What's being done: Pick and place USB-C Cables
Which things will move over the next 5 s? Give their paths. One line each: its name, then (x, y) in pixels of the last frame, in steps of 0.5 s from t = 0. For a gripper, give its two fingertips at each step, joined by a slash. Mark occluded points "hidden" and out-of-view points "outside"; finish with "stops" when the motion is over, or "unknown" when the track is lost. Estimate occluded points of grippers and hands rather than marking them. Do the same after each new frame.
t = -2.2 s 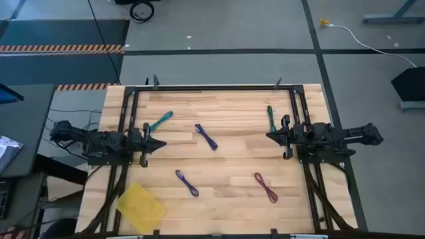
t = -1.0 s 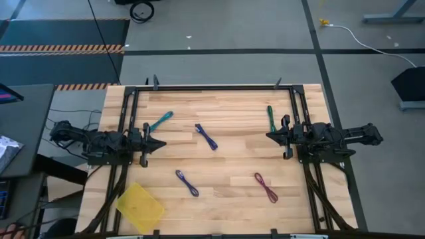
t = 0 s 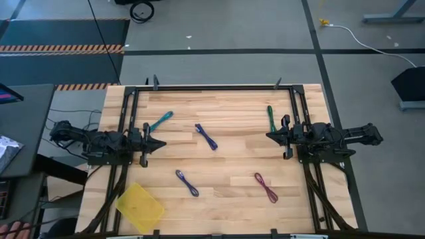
robot's left gripper: (166, 144)/(166, 144) (166, 144)/(166, 144) (166, 144)/(166, 144) (166, 144)/(166, 144) (166, 144)/(166, 144) (166, 144)/(166, 144) (166, 144)/(166, 144) (163, 138)/(163, 138) (163, 136)/(163, 137) (163, 129)/(163, 135) (179, 123)/(181, 129)
robot's right gripper: (266, 135)/(266, 134) (266, 135)/(266, 134) (266, 135)/(266, 134) (266, 135)/(266, 134) (266, 135)/(266, 134) (266, 135)/(266, 134) (266, 135)/(266, 134) (267, 133)/(267, 132) (272, 128)/(272, 127) (289, 121)/(289, 116) (257, 111)/(262, 106)

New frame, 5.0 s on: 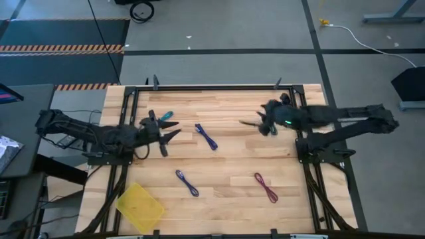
green coiled cable: (272, 120) (272, 120) (272, 121) (271, 123) (250, 122) (215, 133) (202, 155) (196, 160) stops
robot's left gripper: (179, 123)/(181, 129) (179, 124)/(181, 130) (179, 127)/(181, 133) (178, 130)/(180, 135) (178, 130)/(180, 135) (181, 142)/(181, 149) (183, 146)/(182, 160) (193, 144)/(193, 160) (196, 150)/(194, 166) (193, 148)/(193, 163) (191, 154)/(189, 170)
robot's right gripper: (257, 111)/(262, 106) (269, 113)/(275, 109) (269, 122)/(274, 119) (270, 124)/(273, 122) (252, 125)/(252, 125) (210, 140)/(210, 139) (200, 163)/(199, 162) (195, 162)/(195, 161) (195, 163)/(194, 162) (196, 166)/(196, 165) (196, 162)/(196, 161)

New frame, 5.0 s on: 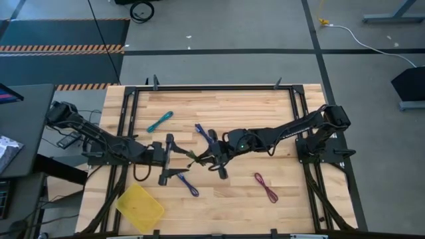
green coiled cable: (195, 159) (196, 159) (196, 159) (189, 163) (169, 171) (157, 177) hidden hidden hidden (143, 208) (143, 208)
robot's left gripper: (191, 154)/(189, 170) (195, 149)/(194, 164) (196, 151)/(196, 156) (194, 152)/(194, 153) (173, 154)/(173, 155) (158, 190)/(158, 191) (149, 204)/(149, 205) (145, 205)/(144, 207) (148, 200)/(146, 209) (166, 190)/(166, 197) (184, 170)/(184, 176)
robot's right gripper: (196, 162)/(196, 161) (196, 162)/(196, 161) (197, 165)/(196, 161) (197, 165)/(195, 160) (209, 175)/(205, 162) (223, 180)/(221, 168) (224, 181)/(221, 169) (225, 181)/(222, 169) (225, 180)/(222, 168) (234, 168)/(235, 157) (257, 175)/(261, 164)

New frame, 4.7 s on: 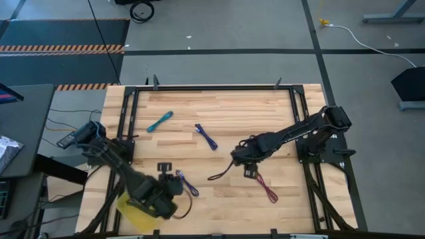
red coiled cable: (266, 188) (266, 188) (266, 188) (268, 187) hidden (222, 185) (206, 186) (201, 185) (201, 188) stops
robot's left gripper: (175, 181)/(175, 187) (183, 171)/(184, 176) (183, 173)/(183, 179) (184, 174)/(184, 180) (186, 173)/(186, 178) (189, 166)/(190, 171) (171, 176)/(172, 183) (174, 171)/(178, 180) (184, 166)/(189, 182) (198, 175)/(199, 193) (201, 182)/(201, 198)
robot's right gripper: (249, 166)/(251, 156) (259, 179)/(262, 169) (263, 190)/(267, 180) (267, 184)/(270, 178) (258, 178)/(258, 177) (227, 182)/(227, 181) (205, 190)/(205, 189) (200, 188)/(200, 186) (199, 190)/(198, 189) (200, 194)/(200, 193) (200, 195)/(200, 194)

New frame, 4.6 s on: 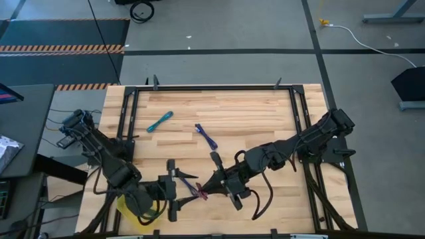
red coiled cable: (202, 191) (201, 190) (199, 189) (197, 186) (186, 180) (171, 183) (161, 193) (150, 202) (144, 208) (144, 205) (144, 203)
robot's left gripper: (198, 177)/(199, 195) (201, 183)/(201, 196) (200, 194)/(200, 194) (196, 185)/(196, 186) (185, 181)/(185, 182) (164, 189)/(164, 190) (138, 206)/(138, 207) (128, 201)/(128, 201) (133, 200)/(131, 204) (147, 190)/(147, 196) (165, 178)/(165, 184)
robot's right gripper: (200, 195)/(200, 194) (201, 196)/(200, 194) (200, 192)/(198, 189) (198, 187)/(196, 182) (203, 184)/(197, 169) (226, 187)/(221, 173) (238, 190)/(234, 177) (238, 191)/(235, 178) (238, 191)/(235, 178) (238, 191)/(234, 178) (233, 186)/(230, 173)

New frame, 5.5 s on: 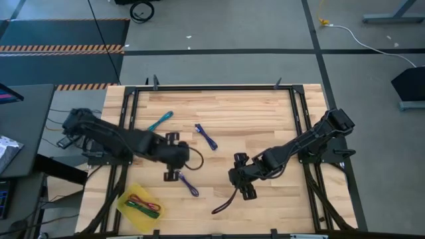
dark blue coiled cable: (207, 137) (207, 137) (207, 137) (207, 137) (206, 137) (205, 138) (202, 136) (204, 146) (199, 156) (194, 157) (190, 156)
robot's left gripper: (183, 157)/(183, 163) (186, 149)/(186, 155) (181, 141)/(181, 146) (184, 138)/(185, 142) (185, 145)/(186, 149) (185, 143)/(186, 148) (187, 142)/(188, 148) (186, 157)/(185, 164) (189, 150)/(189, 161) (190, 150)/(190, 165) (189, 151)/(189, 165)
robot's right gripper: (236, 187)/(233, 175) (231, 184)/(229, 171) (213, 151)/(216, 141) (211, 149)/(214, 139) (210, 146)/(213, 138) (213, 142)/(213, 141) (212, 139)/(212, 138) (219, 148)/(219, 147) (209, 154)/(209, 154) (201, 154)/(201, 154) (199, 154)/(199, 153)

